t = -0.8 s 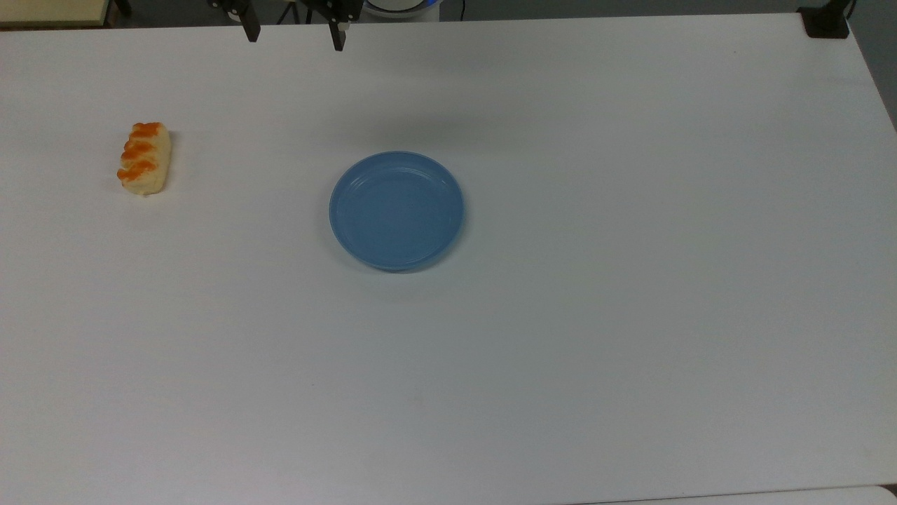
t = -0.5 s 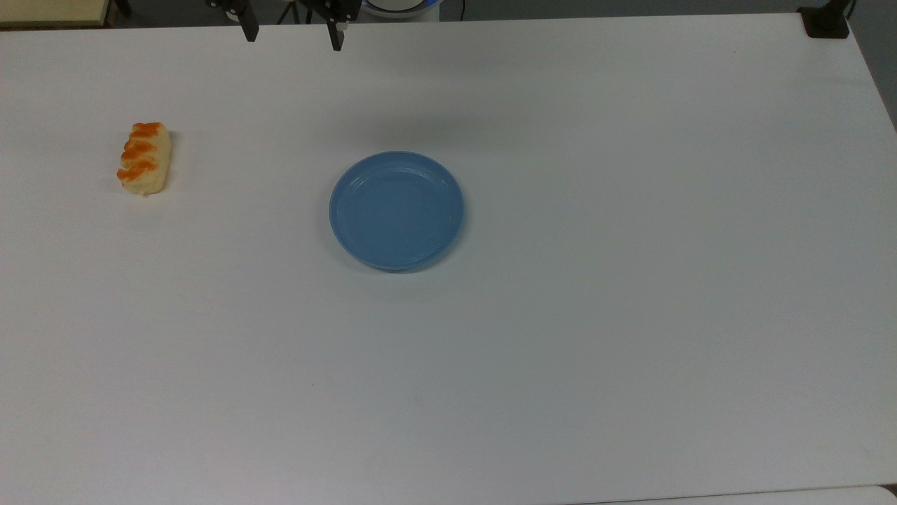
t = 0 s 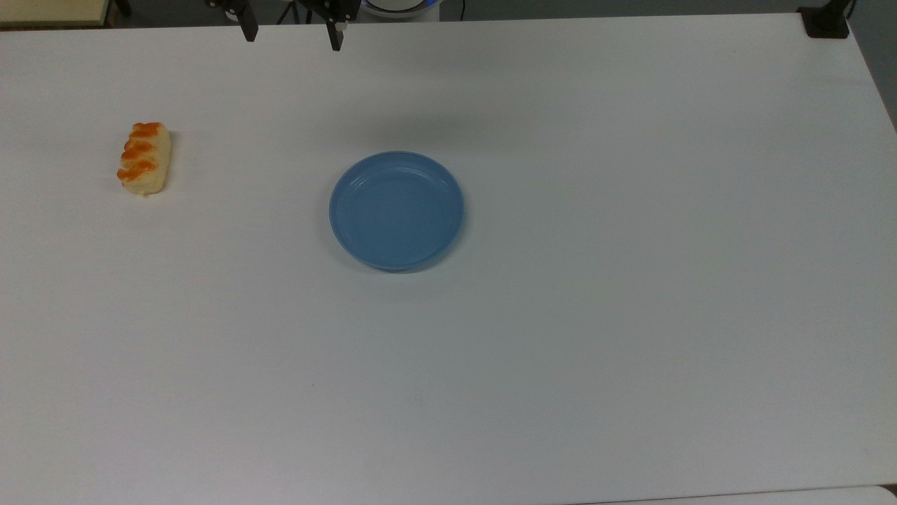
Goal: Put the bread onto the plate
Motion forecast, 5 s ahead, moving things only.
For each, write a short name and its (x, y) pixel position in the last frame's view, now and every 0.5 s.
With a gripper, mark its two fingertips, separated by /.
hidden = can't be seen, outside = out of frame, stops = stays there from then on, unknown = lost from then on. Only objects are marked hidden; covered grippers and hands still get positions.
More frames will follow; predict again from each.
golden bread loaf: (144, 159) (144, 159) (144, 159) (144, 159) (144, 159) (144, 159) (150, 160) (194, 146) (340, 155) (381, 191) (391, 206)
black robot gripper: (251, 41)/(336, 49) (241, 34)/(327, 45) outside (55, 33)/(136, 24) (75, 96)/(148, 95) (96, 142)/(161, 147) (122, 166)/(167, 173) (174, 154)/(205, 160) (323, 164)/(351, 169) (366, 199)/(392, 206) (364, 214)/(411, 226)

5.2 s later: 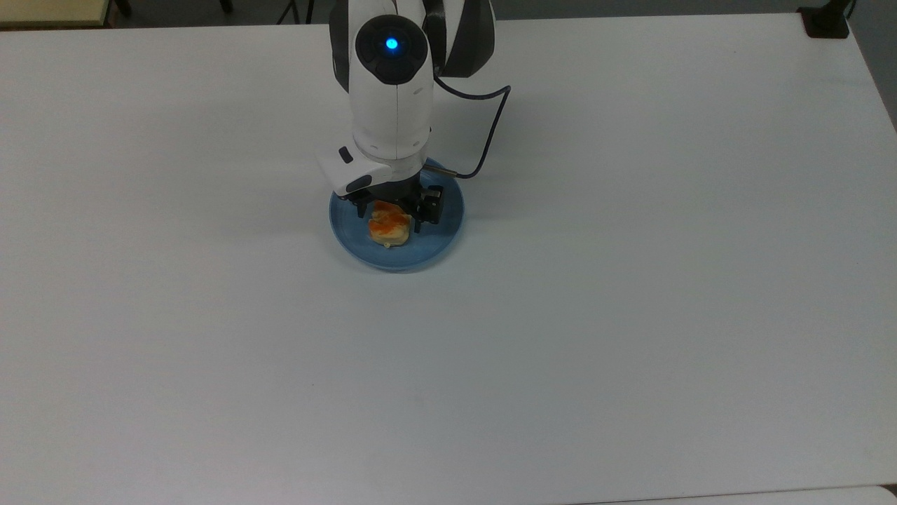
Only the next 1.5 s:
black robot gripper: (360, 216)/(418, 231) (336, 183)/(403, 207) (265, 81)/(338, 113) (228, 15)/(307, 42)

